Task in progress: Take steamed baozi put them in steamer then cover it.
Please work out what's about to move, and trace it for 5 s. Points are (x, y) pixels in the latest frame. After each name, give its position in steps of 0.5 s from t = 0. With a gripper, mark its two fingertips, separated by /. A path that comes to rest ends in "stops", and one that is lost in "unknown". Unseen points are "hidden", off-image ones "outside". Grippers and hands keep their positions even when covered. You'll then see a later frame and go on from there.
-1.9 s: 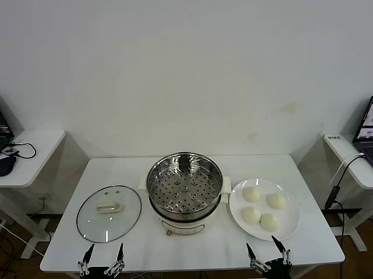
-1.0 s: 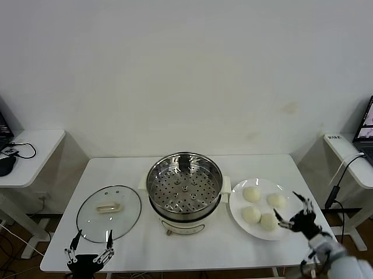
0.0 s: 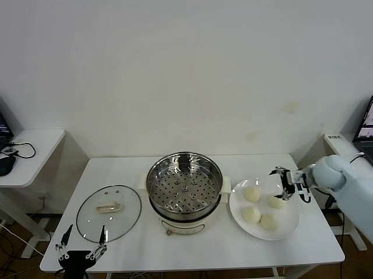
white baozi: (252, 194) (252, 194) (252, 194) (252, 194) (246, 173) (241, 152) (229, 144) (207, 156) (185, 169) stops
robot's left gripper: (70, 227)/(101, 227) (63, 227)/(95, 227) (61, 227)/(93, 227) (60, 227)/(92, 226) (63, 226)/(94, 225) (67, 223)/(98, 223) (63, 223)/(95, 223) (59, 223)/(91, 223) (60, 223)/(91, 222) (58, 222)/(90, 222) (61, 220)/(93, 220)
robot's right gripper: (265, 179)/(270, 199) (253, 183)/(260, 202) (251, 188)/(257, 203) (251, 189)/(256, 201) (255, 177)/(259, 189) (245, 141)/(249, 154) (203, 139)/(211, 152) (184, 157)/(195, 166) (180, 166)/(191, 172) (176, 162)/(193, 169) (183, 148)/(200, 162)

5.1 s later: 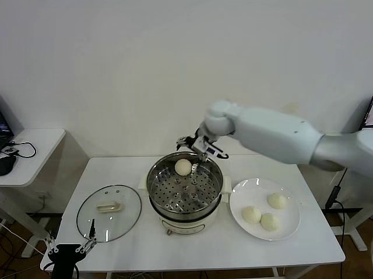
white baozi: (251, 214) (251, 214) (251, 214) (251, 214) (251, 214) (251, 214) (252, 210) (255, 186) (233, 156) (191, 164) (167, 180)
robot's left gripper: (62, 219)/(94, 220) (64, 212)/(96, 214) (63, 211)/(94, 213) (60, 214)/(92, 215) (59, 215)/(90, 215) (58, 215)/(90, 215) (58, 214)/(90, 214) (61, 210)/(92, 211) (61, 208)/(92, 209) (55, 208)/(87, 208) (54, 207)/(86, 207)
robot's right gripper: (191, 145)/(206, 161) (240, 160)/(250, 181) (258, 187)/(266, 209) (254, 201)/(261, 221) (251, 206)/(257, 224) (250, 209)/(255, 223) (253, 199)/(258, 213) (251, 169)/(256, 183) (222, 148)/(226, 163) (184, 164)/(187, 179) (166, 175)/(169, 190)

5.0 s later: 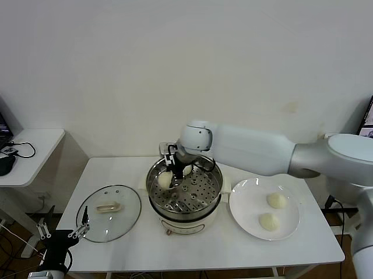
white baozi: (269, 221) (269, 221) (269, 221) (269, 221) (269, 221) (269, 221) (269, 221) (267, 213) (261, 190) (255, 168) (235, 167)
robot's right gripper: (166, 175)/(169, 190) (164, 171)/(166, 190) (180, 157)/(187, 178) (232, 157)/(243, 178) (267, 184)/(278, 205) (275, 206)/(284, 227) (271, 212)/(279, 232) (267, 214)/(273, 231) (268, 204)/(273, 219) (258, 160)/(262, 175) (215, 154)/(222, 169)

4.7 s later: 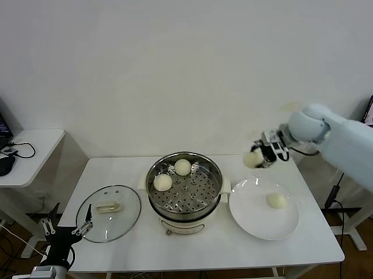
white baozi: (253, 159) (224, 172) (195, 184) (177, 193) (176, 198) stops
robot's left gripper: (59, 204)/(90, 205) (52, 206)/(84, 206) (47, 208)/(79, 207) (46, 209)/(78, 208) (46, 209)/(78, 208) (47, 206)/(79, 205) (54, 201)/(85, 202) (55, 202)/(86, 204) (52, 205)/(84, 207) stops
robot's right gripper: (242, 150)/(247, 165) (201, 163)/(209, 177) (176, 180)/(188, 192) (170, 194)/(184, 203) (168, 193)/(189, 204) (189, 164)/(206, 181) (248, 155)/(258, 176) (284, 176)/(289, 197) (284, 188)/(288, 207) (277, 192)/(280, 210) (277, 194)/(280, 208)

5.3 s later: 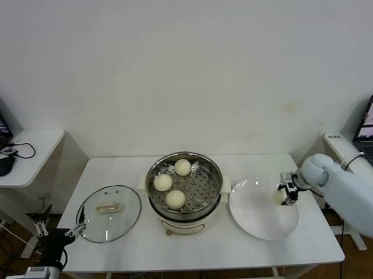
white baozi: (280, 196) (279, 169) (238, 150) (210, 168) (205, 178) (202, 182) stops
robot's left gripper: (51, 205)/(83, 206) (53, 201)/(84, 203) (55, 200)/(86, 202) (51, 200)/(82, 201) (49, 202)/(80, 202) (48, 202)/(80, 202) (49, 201)/(81, 202) (50, 200)/(82, 201) (54, 201)/(85, 201) (54, 194)/(83, 201) (89, 203)/(98, 217)
robot's right gripper: (280, 188)/(283, 203) (274, 158)/(277, 173) (231, 145)/(234, 162) (206, 165)/(208, 182) (202, 174)/(204, 190) (203, 178)/(204, 193) (202, 165)/(203, 186) (203, 145)/(199, 168) (219, 131)/(202, 150) (283, 158)/(257, 164) (323, 187)/(294, 186)

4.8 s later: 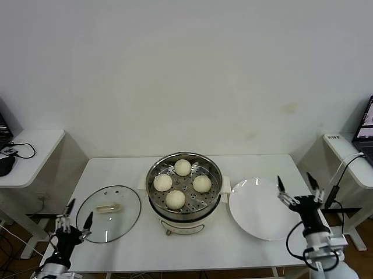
glass lid with cream handle: (109, 214) (109, 214) (109, 214) (109, 214) (109, 214) (106, 212) (95, 207) (94, 197) (115, 185) (145, 178) (172, 177)
robot's left gripper: (76, 200)/(93, 213) (95, 202)/(101, 216) (99, 195)/(103, 210) (104, 189)/(107, 204) (104, 187)/(108, 201) (103, 191)/(105, 197) (94, 188)/(95, 190) (77, 172)/(78, 173) (103, 159)/(104, 161) (143, 156)/(144, 157) (171, 153)/(171, 155)
robot's right gripper: (310, 176)/(283, 178) (332, 197)/(302, 195) (336, 206)/(306, 203) (336, 210)/(306, 207) (335, 213)/(305, 210) (332, 213)/(302, 210) (324, 210)/(295, 209) (317, 206)/(288, 206) (308, 203)/(280, 205) (295, 198)/(269, 202) (288, 199)/(263, 204)

